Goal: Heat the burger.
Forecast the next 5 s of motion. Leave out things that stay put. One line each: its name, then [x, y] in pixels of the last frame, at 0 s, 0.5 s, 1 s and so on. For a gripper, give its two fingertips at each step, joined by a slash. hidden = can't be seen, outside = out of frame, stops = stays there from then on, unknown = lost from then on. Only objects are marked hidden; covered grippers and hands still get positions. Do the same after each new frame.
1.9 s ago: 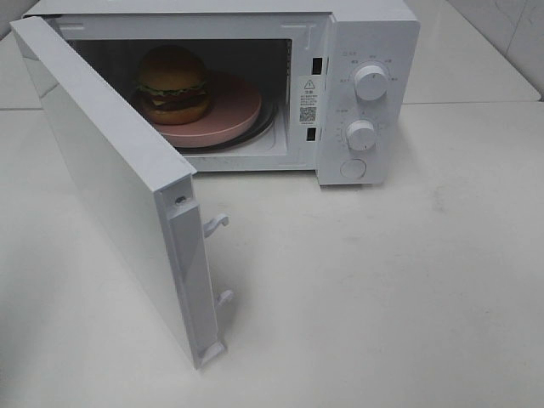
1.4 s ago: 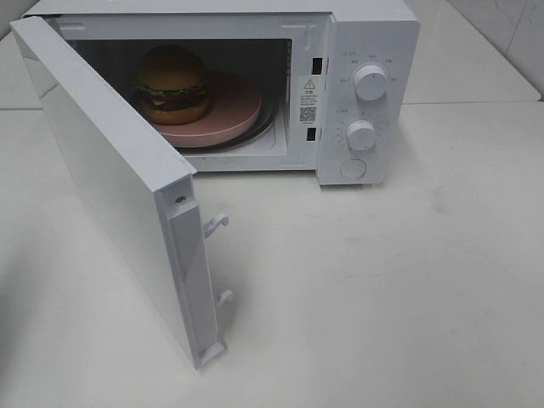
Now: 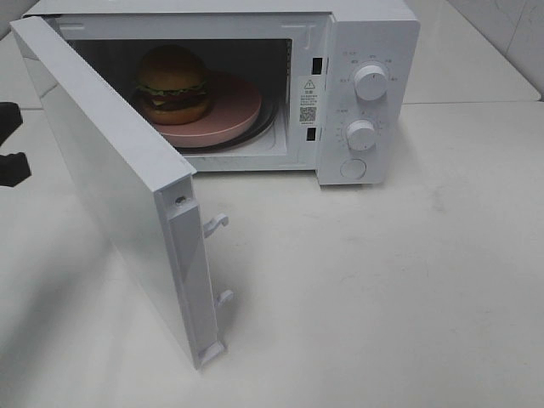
white microwave door: [117, 180] [159, 152] [178, 126] [181, 109] [182, 106] stops
left gripper: [16, 108]/[20, 117] [100, 99]/[104, 109] [180, 86]/[184, 95] [239, 70]/[244, 78] [263, 64]/[268, 71] [273, 93]/[281, 99] [251, 150]/[263, 152] [175, 203]/[187, 196] [106, 224]/[118, 211] outside outside

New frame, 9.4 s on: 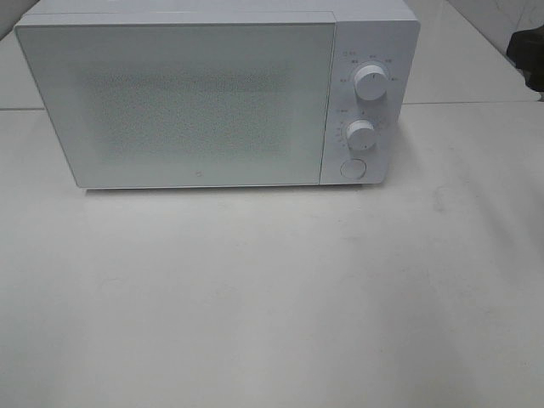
right gripper: [512, 43]/[541, 34] [466, 85]/[508, 86] [423, 102]/[459, 110] [386, 132]/[425, 140] [358, 141]/[406, 145] [333, 134]/[384, 134] [333, 133]/[384, 134] [333, 132]/[384, 134] [337, 132]/[382, 134] [343, 132]/[377, 134] [345, 132]/[376, 136]

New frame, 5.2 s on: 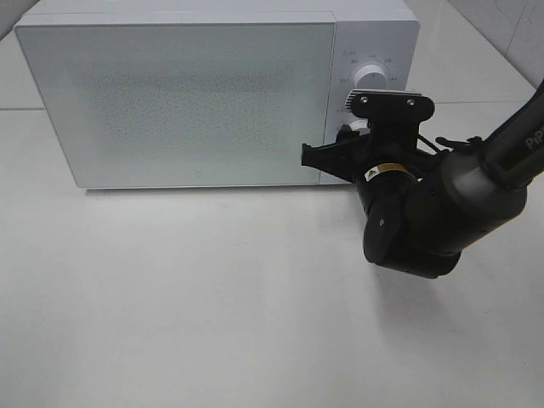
right gripper: [345, 131]/[376, 137] [349, 125]/[373, 144] [357, 122]/[365, 149] [361, 122]/[360, 149] [364, 122]/[357, 149] [365, 121]/[357, 149] [368, 111]/[364, 158] [348, 134]/[370, 163] [342, 178]/[355, 153] [369, 203]/[381, 166] [452, 213]/[452, 186]

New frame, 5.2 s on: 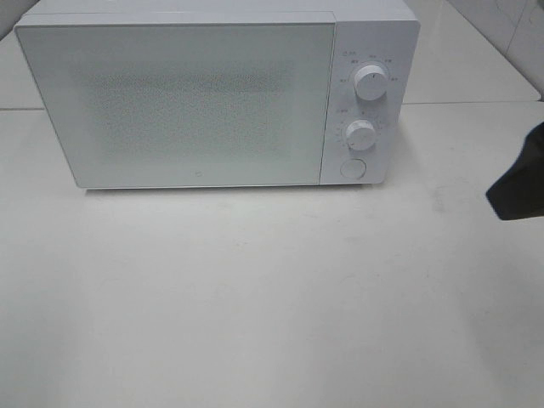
right gripper: [498, 214]/[490, 194] outside outside outside outside outside outside outside [510, 78]/[515, 65] [469, 100]/[475, 89] [424, 137]/[430, 128]

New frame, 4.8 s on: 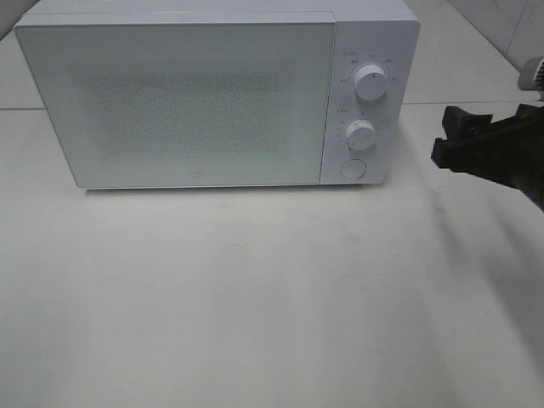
white microwave door: [183, 105] [183, 105] [183, 105] [183, 105] [183, 105] [183, 105] [183, 105] [183, 105] [183, 105] [182, 107] [180, 120]
right gripper: [445, 121]/[450, 110] [394, 161]/[400, 154] [341, 169]/[347, 167] [338, 168]/[344, 165] [346, 175]/[350, 180] [362, 170]/[363, 178] [368, 166]/[368, 175] [368, 164]/[368, 173] [356, 166]/[356, 173] stops

